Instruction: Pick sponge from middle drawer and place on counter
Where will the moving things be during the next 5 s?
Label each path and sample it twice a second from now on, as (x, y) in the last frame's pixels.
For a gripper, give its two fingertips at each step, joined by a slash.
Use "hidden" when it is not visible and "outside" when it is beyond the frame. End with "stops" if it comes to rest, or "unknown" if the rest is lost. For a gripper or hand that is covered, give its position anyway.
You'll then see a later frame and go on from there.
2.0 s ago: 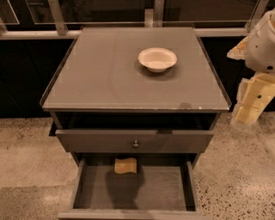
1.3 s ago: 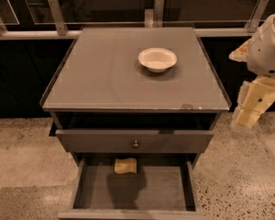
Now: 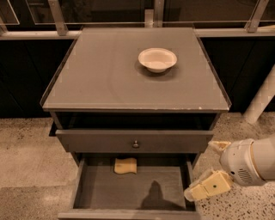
robot gripper with yellow fingers: (209, 143)/(186, 196) (208, 147)/(185, 202) (202, 162)/(177, 214) (198, 164)/(173, 212) (195, 167)/(172, 216) (193, 167)/(169, 217) (191, 168)/(166, 215) (189, 165)/(164, 211) (189, 168)/(163, 212) (182, 166)/(156, 206) (174, 164)/(149, 201)

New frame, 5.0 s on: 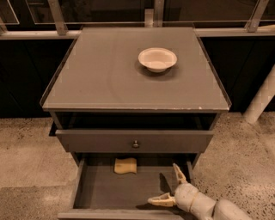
robot gripper with yellow fingers: (174, 164)/(149, 201) (167, 160)/(143, 197) (163, 157)/(139, 193) (159, 155)/(136, 190) (154, 156)/(131, 189) (150, 155)/(126, 187) (146, 153)/(123, 185) (143, 153)/(121, 185) (140, 153)/(119, 186) (136, 153)/(115, 186) (133, 153)/(113, 186)

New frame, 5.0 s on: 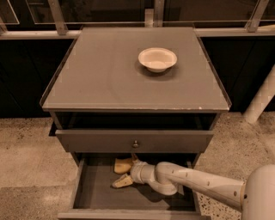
yellow sponge: (125, 166) (128, 163) (125, 167) (123, 170) (123, 170) (131, 177) (139, 183) (146, 180) (149, 167) (150, 168) (153, 169)
robot gripper with yellow fingers: (133, 153)/(113, 186) (134, 155)/(115, 186) (130, 157)/(115, 182) (127, 160)/(116, 179) (127, 160)/(116, 179) (135, 166)/(124, 186) (142, 173)/(131, 193) (149, 169)/(138, 191) (151, 156)/(141, 178) (152, 156)/(142, 179) (156, 156)/(144, 181)

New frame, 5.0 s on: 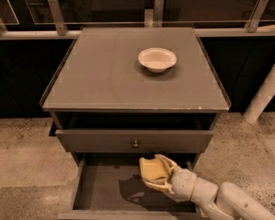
yellow sponge: (153, 169) (153, 155) (149, 138) (142, 124) (135, 109) (126, 94) (116, 80) (110, 77) (112, 76) (112, 76) (111, 81)
robot gripper with yellow fingers: (156, 156)/(144, 181) (156, 140)/(143, 168) (152, 122)/(140, 153) (144, 105)/(133, 141) (136, 91)/(125, 125) (128, 77)/(116, 110) (117, 64)/(106, 96) (113, 62)/(100, 91) (115, 61)/(103, 89) (115, 61)/(102, 89) (120, 56)/(102, 95)

